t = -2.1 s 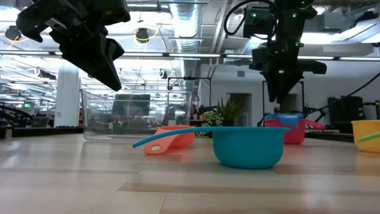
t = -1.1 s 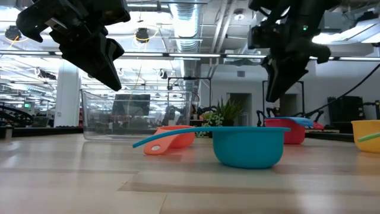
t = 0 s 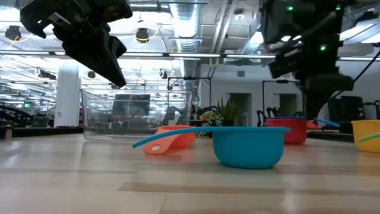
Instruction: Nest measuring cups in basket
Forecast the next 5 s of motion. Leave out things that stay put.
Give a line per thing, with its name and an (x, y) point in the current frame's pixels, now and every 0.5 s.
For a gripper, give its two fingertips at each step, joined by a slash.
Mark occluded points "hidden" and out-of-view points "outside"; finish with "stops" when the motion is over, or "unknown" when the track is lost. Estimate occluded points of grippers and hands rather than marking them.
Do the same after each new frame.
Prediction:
red measuring cup: (289, 130) (289, 130) (284, 130) (275, 131) (267, 131) (260, 131) (260, 131) (261, 131) (261, 131) (256, 131) (234, 130)
blue measuring cup: (292, 127) (293, 127) (288, 127) (280, 127) (273, 126) (266, 126) (263, 126) (264, 126) (264, 126) (259, 126) (239, 125)
robot's right gripper: (311, 117)/(311, 117) (294, 104)/(294, 103) (288, 122)/(287, 121) (264, 130)/(264, 130) (264, 102)/(263, 102) (308, 118)/(307, 118) (292, 117)/(292, 117) (269, 111)/(269, 111) (258, 113)/(258, 112) (248, 128)/(248, 128) (216, 112)/(216, 112)

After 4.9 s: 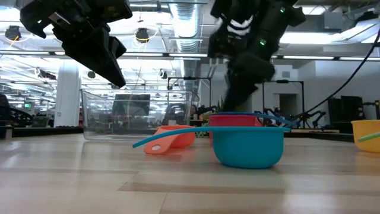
robot's left gripper: (123, 86)/(123, 86) (123, 86)/(123, 86) (149, 73)/(149, 73) (227, 78)/(227, 78) (269, 101)/(269, 102) (278, 109)/(278, 109) (272, 115)/(272, 115) (266, 114)/(266, 114) (268, 121)/(268, 121) (265, 120)/(265, 120) (267, 112)/(267, 112)
robot's right gripper: (219, 114)/(219, 113) (247, 109)/(247, 108) (253, 112)/(253, 112) (264, 104)/(263, 104) (249, 108)/(249, 108) (244, 113)/(244, 113) (240, 125)/(240, 125) (245, 126)/(245, 126) (245, 127)/(245, 127) (249, 127)/(249, 127) (253, 125)/(252, 125)

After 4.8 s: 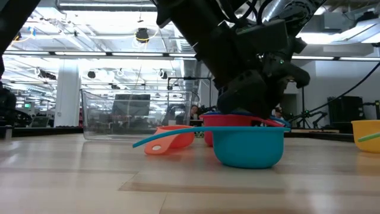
yellow measuring cup: (373, 136) (373, 136) (373, 136) (373, 136) (373, 136) (373, 136) (373, 136) (373, 136) (373, 136) (365, 135) (316, 104)
robot's left gripper: (266, 114)/(266, 114) (269, 102)/(269, 102) (205, 106)/(205, 106) (105, 70)/(105, 70) (107, 59)/(107, 59) (114, 48)/(114, 48) (112, 57)/(112, 57) (113, 58)/(113, 58) stops
robot's right gripper: (251, 125)/(250, 125) (258, 114)/(257, 115) (290, 97)/(289, 97) (353, 69)/(352, 70) (370, 96)/(368, 96) (366, 99)/(359, 99) (367, 99)/(351, 99) (379, 120)/(363, 118) (364, 133)/(352, 129) (359, 131)/(356, 130) (305, 86)/(305, 86)

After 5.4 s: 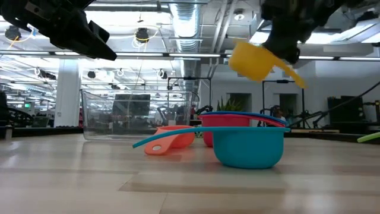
yellow measuring cup: (258, 62) (236, 82) (232, 95) (234, 102) (236, 110) (235, 120) stops
robot's right gripper: (255, 59)/(255, 59) (232, 79)/(232, 79) (227, 95)/(228, 95) (232, 98)/(233, 99) (231, 96)/(232, 98) (231, 96)/(233, 100) (309, 102)/(300, 108) outside outside outside outside

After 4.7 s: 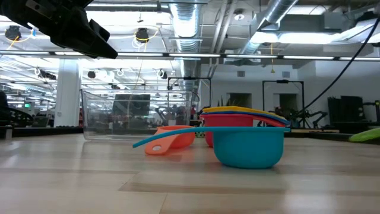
green measuring cup: (378, 138) (379, 143) (379, 144) (379, 144) (378, 141) (376, 139) (374, 137) (340, 68) (238, 55) (236, 94) (236, 111)
robot's right gripper: outside outside outside outside/(351, 98) outside/(348, 89) outside/(343, 109) (376, 174)/(346, 169) (281, 72)/(280, 72) (228, 67)/(228, 67) (229, 104)/(229, 104) (228, 102)/(230, 105)

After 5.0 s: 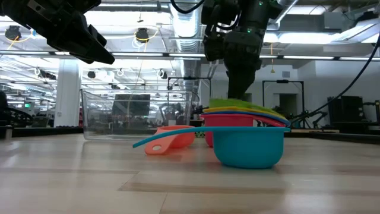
green measuring cup: (236, 111) (236, 119) stops
teal measuring cup: (237, 145) (237, 145) (237, 145) (237, 145) (237, 145) (237, 145) (237, 145) (237, 145) (221, 145) (243, 145) (242, 145)
robot's left gripper: (113, 62)/(113, 62) (113, 62)/(113, 62) (109, 68)/(109, 68) (113, 68)/(113, 68) (113, 72)/(113, 72) (123, 77)/(123, 77) (129, 75)/(129, 75) (184, 127)/(184, 127) (204, 101)/(204, 101) (140, 134)/(140, 134) (62, 114)/(62, 114)
robot's right gripper: (228, 102)/(230, 105) (271, 108)/(269, 110) outside (328, 62)/(312, 59) (210, 33)/(205, 37) (248, 52)/(239, 56) (220, 65)/(216, 69) (278, 35)/(275, 35) (313, 9)/(308, 11) (303, 18)/(299, 21) (255, 36)/(251, 44)

